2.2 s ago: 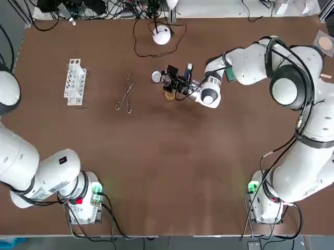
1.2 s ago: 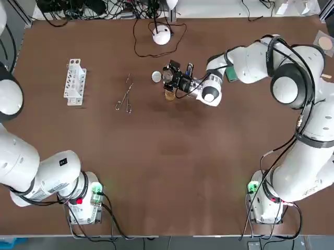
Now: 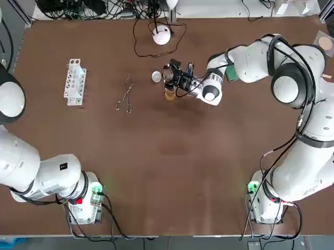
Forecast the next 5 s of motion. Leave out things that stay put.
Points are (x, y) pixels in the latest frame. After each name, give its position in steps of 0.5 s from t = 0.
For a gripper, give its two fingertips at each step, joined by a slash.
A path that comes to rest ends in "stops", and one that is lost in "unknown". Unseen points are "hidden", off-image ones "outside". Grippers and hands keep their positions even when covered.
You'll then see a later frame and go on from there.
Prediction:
clear glass beaker: (168, 75) (169, 76) (169, 75) (171, 76) (181, 77) (197, 80) (219, 85) (238, 90) (254, 95) (254, 97) (253, 98)
right gripper: (164, 67)/(165, 84) (164, 70)/(166, 83) (165, 75)/(167, 79) (166, 78)/(168, 79) (176, 79)/(178, 82) (193, 80)/(192, 87) (215, 82)/(214, 92) (234, 87)/(235, 98) (249, 92)/(251, 103) (248, 93)/(251, 104) (247, 95)/(250, 106)

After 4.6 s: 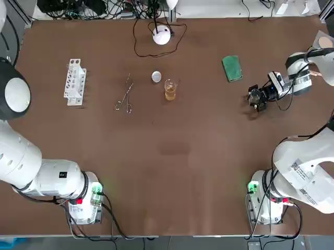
right gripper: (248, 94)/(251, 105) (247, 95)/(250, 106) (246, 95)/(249, 106) (245, 96)/(249, 106) (244, 95)/(249, 106) (244, 95)/(249, 107) (243, 94)/(250, 108) (244, 93)/(251, 107) (246, 90)/(254, 104) (249, 87)/(257, 102) (252, 84)/(260, 99)

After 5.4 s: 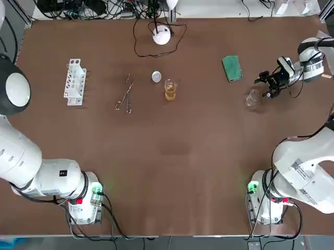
right gripper: (255, 82)/(262, 95) (256, 72)/(264, 84) (253, 69)/(260, 77) (259, 62)/(264, 66) (265, 51)/(268, 54) (264, 42)/(265, 46) (258, 40)/(263, 44) (256, 36)/(265, 41) (260, 22)/(274, 26) (276, 6)/(293, 7) (288, 0)/(308, 3)

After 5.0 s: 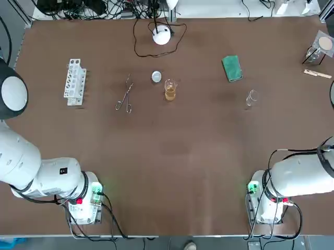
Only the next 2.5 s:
right gripper: (288, 0)/(308, 3) outside (289, 1)/(310, 2) (287, 5)/(307, 7) (290, 8)/(312, 10) (291, 9)/(313, 11)

